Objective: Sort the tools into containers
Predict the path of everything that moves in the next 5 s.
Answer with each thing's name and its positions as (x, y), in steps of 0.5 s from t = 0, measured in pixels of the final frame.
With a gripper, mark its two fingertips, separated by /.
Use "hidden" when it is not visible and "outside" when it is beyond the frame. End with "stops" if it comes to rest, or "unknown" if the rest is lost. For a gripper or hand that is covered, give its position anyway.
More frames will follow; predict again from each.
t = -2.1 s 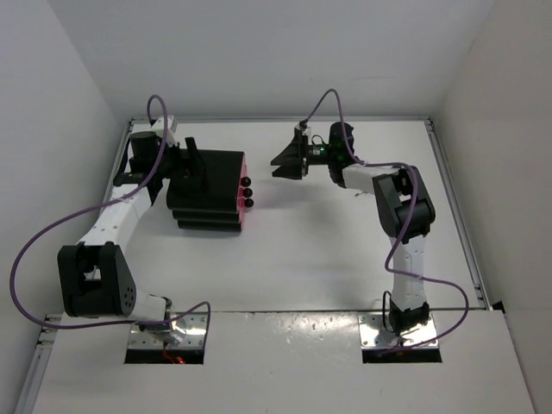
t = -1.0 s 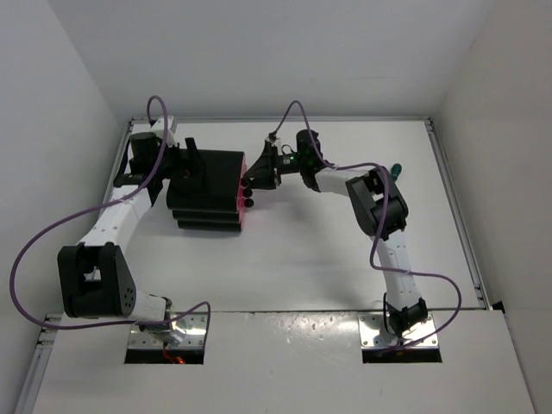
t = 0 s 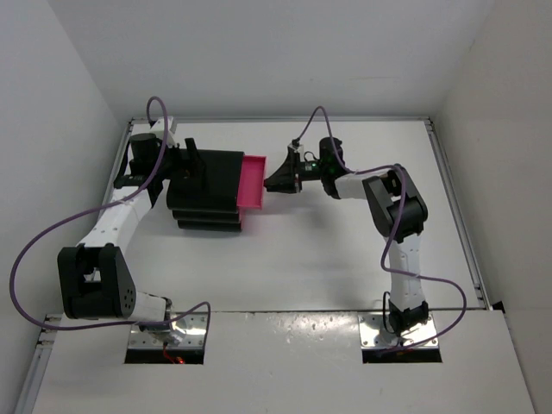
pink drawer with black knob: (242, 181) (251, 182) (255, 182) (256, 183) stops
robot's right gripper: (267, 184)/(268, 188) (275, 183)/(276, 187) (279, 184)/(280, 189) (280, 187)/(282, 195) (289, 180)/(292, 189) (337, 166)/(349, 169) (362, 169)/(386, 175) (365, 179)/(384, 193) (369, 183)/(378, 190) (360, 183)/(360, 183) (337, 156)/(354, 157)

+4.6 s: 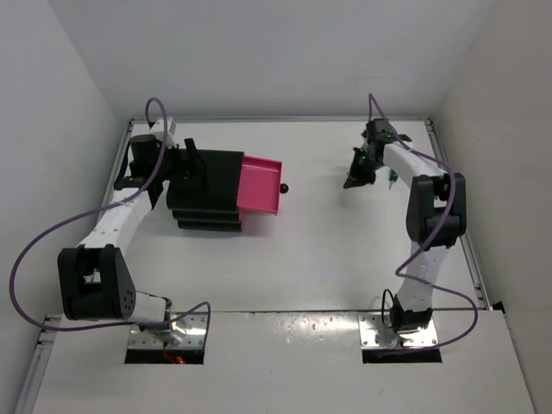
stubby green screwdriver: (360, 179) (363, 179) (364, 179) (364, 179) (362, 182) (327, 158) (291, 167) (273, 179) (277, 183) stops
robot's right gripper: (346, 186)/(346, 186) (344, 154)/(361, 154) (360, 171)/(377, 178) (359, 174)/(376, 186) (363, 178)/(370, 182) (332, 153)/(338, 155) (277, 150)/(283, 148) (269, 176)/(276, 173) (271, 168)/(284, 163) (372, 138)/(390, 142) (384, 169)/(401, 173)

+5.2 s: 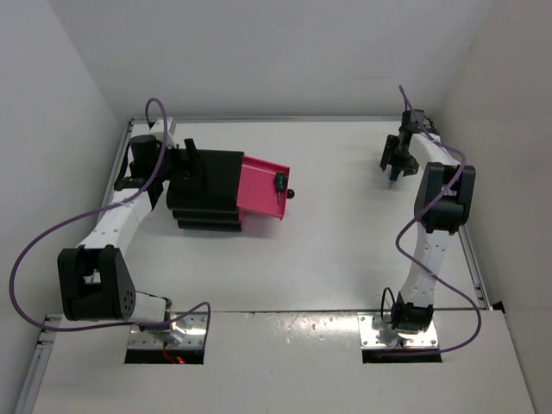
stubby green screwdriver: (394, 174) (379, 174) (350, 173) (295, 179) (264, 185) (267, 189) (273, 191) stops
robot's right gripper: (387, 170)/(404, 174) (391, 173)/(396, 175) (332, 161)/(336, 161) (278, 188)/(282, 186) (261, 186)/(266, 185) (259, 180)/(272, 175) (305, 179)/(308, 186) (300, 185)/(299, 193) (295, 185)/(295, 194) (289, 191)/(289, 200) (289, 193)/(289, 199)

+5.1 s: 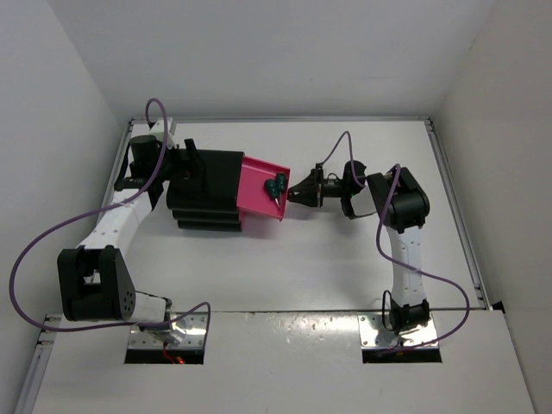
pink drawer with black knob: (264, 188) (260, 187) (250, 186) (229, 185) (222, 184) (222, 184) (225, 184) (223, 184) stops
stubby green screwdriver: (280, 185) (275, 180) (264, 179) (244, 177) hidden hidden hidden hidden hidden hidden hidden
stubby green screwdriver: (273, 191) (268, 189) (257, 189) (237, 191) hidden hidden hidden hidden hidden hidden hidden
robot's right gripper: (289, 193)/(289, 198) (285, 188)/(285, 194) (274, 188)/(274, 193) (253, 186)/(253, 191) (244, 185)/(244, 190) (240, 186)/(240, 196) (255, 188)/(256, 201) (250, 189)/(252, 199) (242, 188)/(244, 199) (254, 211)/(255, 221) (295, 206)/(302, 210)

